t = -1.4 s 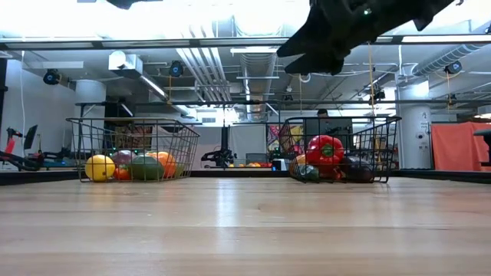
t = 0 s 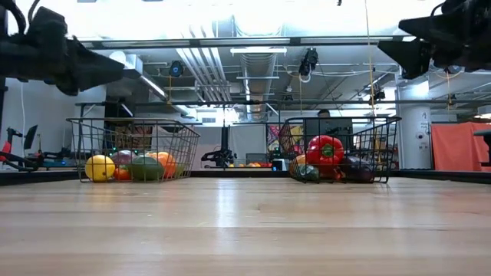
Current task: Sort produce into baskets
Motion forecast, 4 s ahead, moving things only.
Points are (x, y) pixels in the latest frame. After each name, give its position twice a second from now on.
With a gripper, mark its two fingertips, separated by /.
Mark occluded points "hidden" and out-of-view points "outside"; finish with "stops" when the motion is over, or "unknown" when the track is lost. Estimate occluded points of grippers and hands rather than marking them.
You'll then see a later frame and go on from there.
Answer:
robot's left gripper: (123, 75)/(123, 68) (122, 84)/(125, 78) stops
robot's right gripper: (395, 35)/(375, 53) (394, 36)/(375, 63) stops

